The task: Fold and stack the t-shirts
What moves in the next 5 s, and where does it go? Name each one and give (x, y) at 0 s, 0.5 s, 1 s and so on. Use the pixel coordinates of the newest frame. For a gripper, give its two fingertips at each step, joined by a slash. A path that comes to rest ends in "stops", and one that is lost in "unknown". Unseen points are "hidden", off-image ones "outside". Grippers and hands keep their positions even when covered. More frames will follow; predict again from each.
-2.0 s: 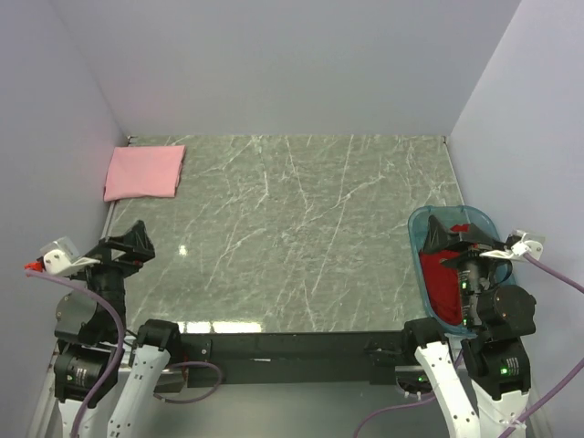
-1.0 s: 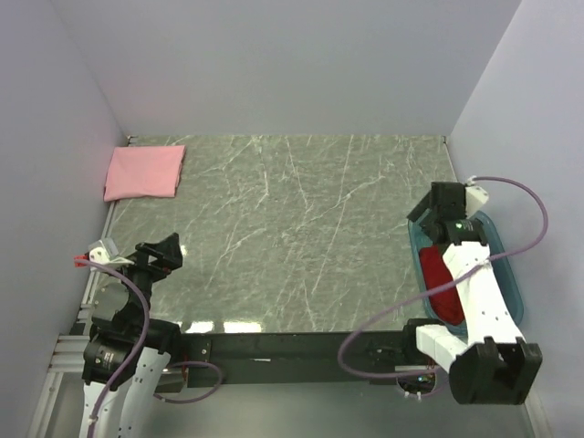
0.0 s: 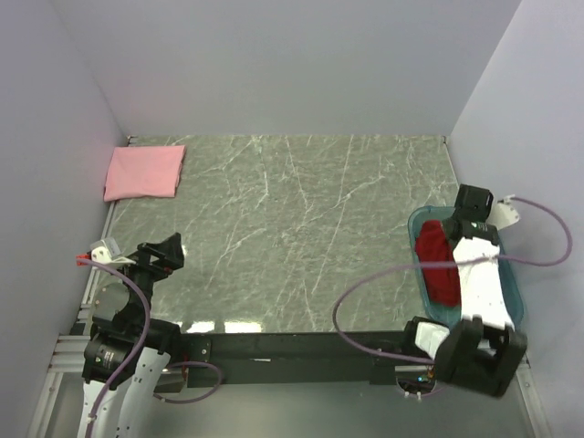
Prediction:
red t-shirt: (450, 263) (392, 189) (278, 246) (273, 246) (273, 246) (275, 245) (277, 245) (298, 224) (329, 200) (292, 245) (292, 245)
robot's left gripper: (152, 245)/(177, 234) (153, 245)/(178, 233) (160, 244)/(187, 231) (199, 241)/(225, 231) (202, 249)/(227, 236) (202, 255)/(227, 241) (203, 257)/(228, 243) (200, 252)/(225, 238) (180, 228)/(205, 211) (175, 252)/(200, 234) (245, 256)/(273, 255)
robot's right gripper: (454, 231)/(454, 231) (403, 138)/(403, 138) (283, 232)/(303, 228) (315, 242)/(331, 240) (308, 248)/(324, 244) (307, 253)/(319, 248) (315, 252)/(315, 252) (362, 144)/(362, 144) (275, 149)/(275, 149) (260, 259)/(273, 248) (345, 232)/(358, 234)

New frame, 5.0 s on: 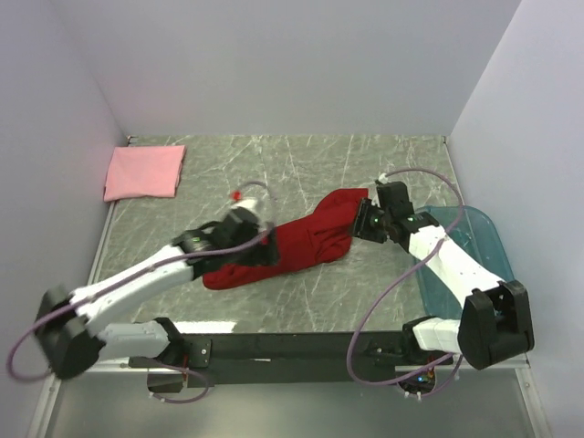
red t-shirt: (292, 245) (292, 245) (292, 245) (292, 245) (292, 244) (286, 244) (280, 242) (275, 234) stops
robot's left gripper: (251, 256)/(279, 257) (296, 254)/(316, 266) (303, 255)/(319, 266) (306, 255)/(309, 257) (276, 236)/(276, 236) (219, 233)/(219, 233) (200, 233)/(200, 233) (191, 232)/(191, 232) (189, 237)/(189, 237) (192, 236)/(192, 236) (200, 236)/(200, 236)
robot's right gripper: (346, 232)/(359, 235) (358, 230)/(370, 235) (360, 231)/(371, 236) (360, 232)/(371, 237) (352, 234)/(363, 240) (342, 213)/(354, 223) (343, 208)/(343, 208) (320, 154)/(332, 159) (340, 181)/(353, 190) (346, 190)/(355, 200) (344, 185)/(351, 193)

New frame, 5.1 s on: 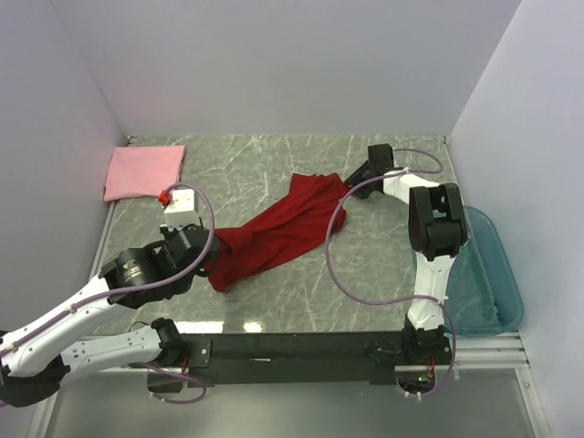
red t-shirt: (276, 233) (276, 225) (272, 183) (253, 183) (239, 217) (276, 269) (282, 264) (281, 258) (281, 263) (282, 270) (283, 272)
robot's left gripper: (200, 236)/(200, 236) (202, 226)/(202, 226) (159, 129)/(159, 129) (75, 98)/(75, 98) outside (173, 132)/(173, 132) (209, 155)/(209, 155) (203, 146)/(203, 146) (190, 166)/(190, 166) (187, 198)/(187, 198) (192, 232)/(192, 232)
robot's right gripper: (344, 185)/(351, 192) (349, 189)/(349, 189) (380, 110)/(380, 110) (459, 65)/(459, 65) (511, 117)/(511, 117) (411, 142)/(411, 142) (382, 170)/(382, 170) (384, 160)/(384, 160) (388, 171)/(388, 171) (392, 197)/(392, 197) (394, 209)/(394, 209)

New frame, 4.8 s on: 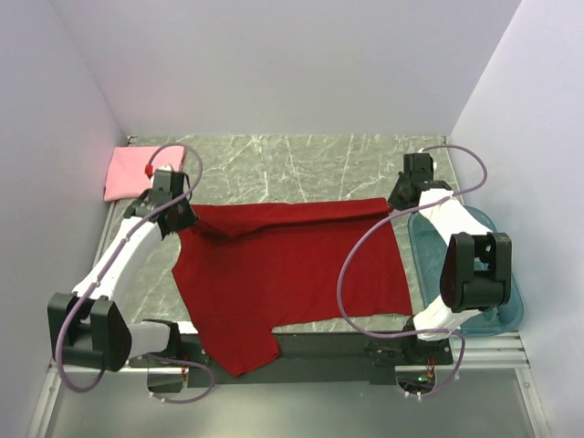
red t-shirt: (283, 272) (283, 273) (283, 273) (283, 273) (283, 273) (283, 273) (283, 273) (279, 267) (273, 257) stops
robot's left gripper: (190, 222)/(190, 222) (195, 244)/(195, 244) (195, 247)/(195, 247) (198, 253)/(198, 253) (197, 262)/(200, 260) (188, 253)/(202, 240) (180, 219)/(188, 211) (184, 212)/(185, 211) (179, 196)/(187, 187) (169, 193)/(191, 171) (201, 251)/(221, 232)
robot's right gripper: (394, 205)/(394, 205) (393, 215)/(393, 215) (391, 220)/(392, 221) (389, 216)/(394, 219) (382, 212)/(394, 218) (312, 220)/(324, 220) (338, 209)/(348, 214) (344, 198)/(352, 205) (344, 182)/(351, 189) (337, 187)/(351, 194) (338, 223)/(359, 226)

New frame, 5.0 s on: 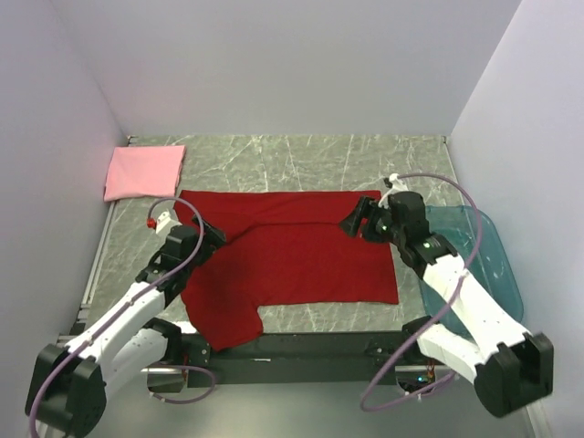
robot's left gripper: (202, 251)/(222, 231) (207, 249)/(225, 229) (215, 240)/(234, 222) (220, 224)/(237, 206) (214, 244)/(231, 223) (214, 249)/(232, 228) (217, 241)/(234, 221) (219, 237)/(236, 218) (223, 214)/(237, 199) (216, 201)/(234, 182) (216, 223)/(234, 207)
robot's right gripper: (339, 223)/(359, 227) (342, 229)/(363, 231) (341, 232)/(361, 233) (341, 234)/(361, 235) (341, 238)/(361, 238) (340, 240)/(360, 241) (340, 242)/(359, 243) stops

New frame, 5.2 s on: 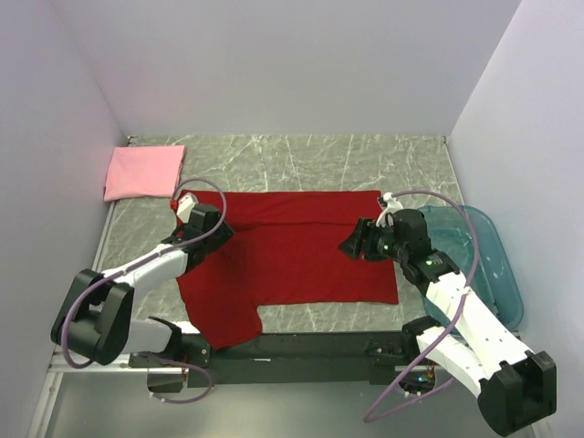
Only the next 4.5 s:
robot's left gripper: (218, 239)/(231, 228) (224, 234)/(232, 228) (226, 230)/(232, 225) (230, 227)/(230, 227) (243, 234)/(243, 233) (258, 252)/(266, 246) (202, 242)/(223, 221) (190, 254)/(211, 234) (201, 246)/(215, 233) (207, 247)/(207, 246)
robot's right gripper: (339, 246)/(356, 246) (339, 247)/(357, 247) (339, 249)/(356, 249) (339, 249)/(356, 249) (339, 249)/(356, 249) (338, 251)/(356, 250) (333, 255)/(349, 254) stops

